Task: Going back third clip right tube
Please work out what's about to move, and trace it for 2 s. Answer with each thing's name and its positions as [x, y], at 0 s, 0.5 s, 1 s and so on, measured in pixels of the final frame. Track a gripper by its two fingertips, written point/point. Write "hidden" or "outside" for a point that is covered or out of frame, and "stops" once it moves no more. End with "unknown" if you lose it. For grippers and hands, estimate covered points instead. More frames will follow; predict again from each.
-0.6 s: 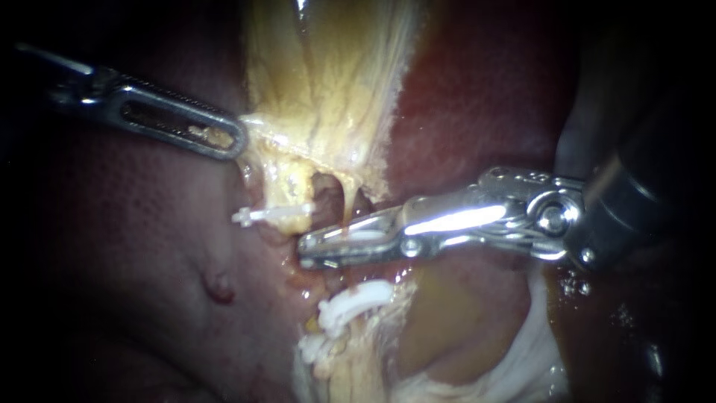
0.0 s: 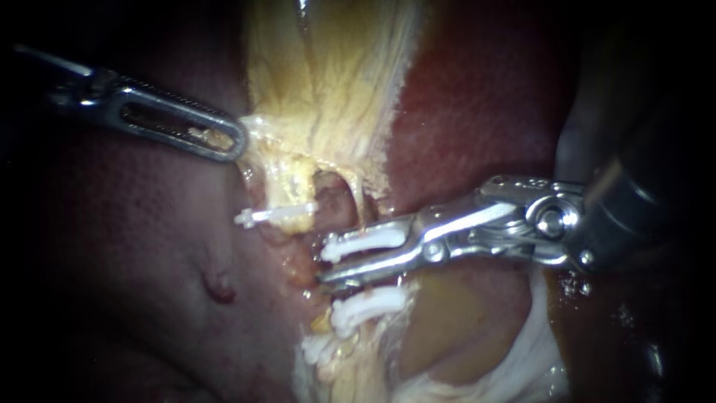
white surgical clip: [361, 241] [359, 225] [353, 220] [353, 220] [360, 221]
right gripper: [326, 238]/[320, 279] [329, 215]/[315, 269] [360, 199]/[340, 261] [401, 202]/[403, 272] [427, 198]/[430, 271]

